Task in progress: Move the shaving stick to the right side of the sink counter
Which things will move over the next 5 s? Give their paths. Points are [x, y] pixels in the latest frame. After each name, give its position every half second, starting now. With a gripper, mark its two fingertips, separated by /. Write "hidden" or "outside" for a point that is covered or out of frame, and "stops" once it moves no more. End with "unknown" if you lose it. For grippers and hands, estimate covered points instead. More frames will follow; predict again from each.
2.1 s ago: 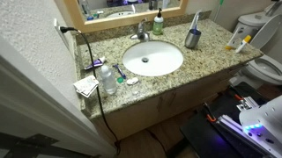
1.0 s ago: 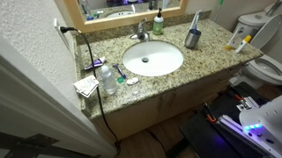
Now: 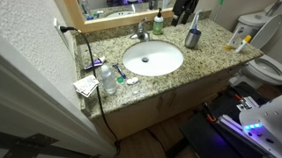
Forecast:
gripper: [182, 23]/[174, 26] [154, 45]/[141, 46] [148, 48]/[135, 49] [132, 63]/[118, 65] [129, 64]/[115, 66] [128, 67]/[114, 70] [128, 64]/[115, 68] [129, 65]/[115, 68] [132, 67]/[119, 71] [130, 62]/[117, 67] [129, 63]/[116, 67]

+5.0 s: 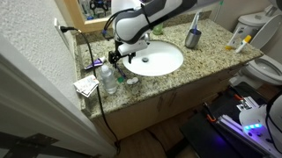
blue razor: [120, 72] [120, 72] [120, 72] [120, 72] [123, 70] [125, 68] [129, 66] [135, 60] [143, 55] [158, 53] [172, 54]
gripper: [129, 63]/[116, 67] [133, 60]/[118, 65] [133, 63]/[119, 68] [130, 68]/[117, 73] [129, 70]/[122, 73] [128, 69]/[126, 70] [128, 68]/[126, 68] [135, 60]/[133, 60] [138, 59]/[135, 59] [160, 53]/[157, 53] [174, 55]/[171, 54]

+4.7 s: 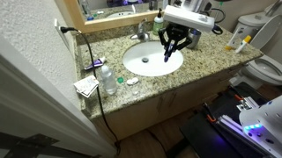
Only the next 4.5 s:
blue razor: [168, 55] [176, 54] [191, 50] [204, 45] [225, 37] [216, 41] [202, 44] [192, 48] [191, 53] [190, 53]
gripper: [169, 55]/[166, 54] [175, 54]/[172, 53] [202, 57]/[200, 55] [204, 48]/[201, 46] [226, 40]/[225, 38] [218, 43]/[217, 41] [196, 47]/[195, 46] [193, 50]/[192, 49] [191, 55]/[190, 53] [193, 56]/[190, 52]

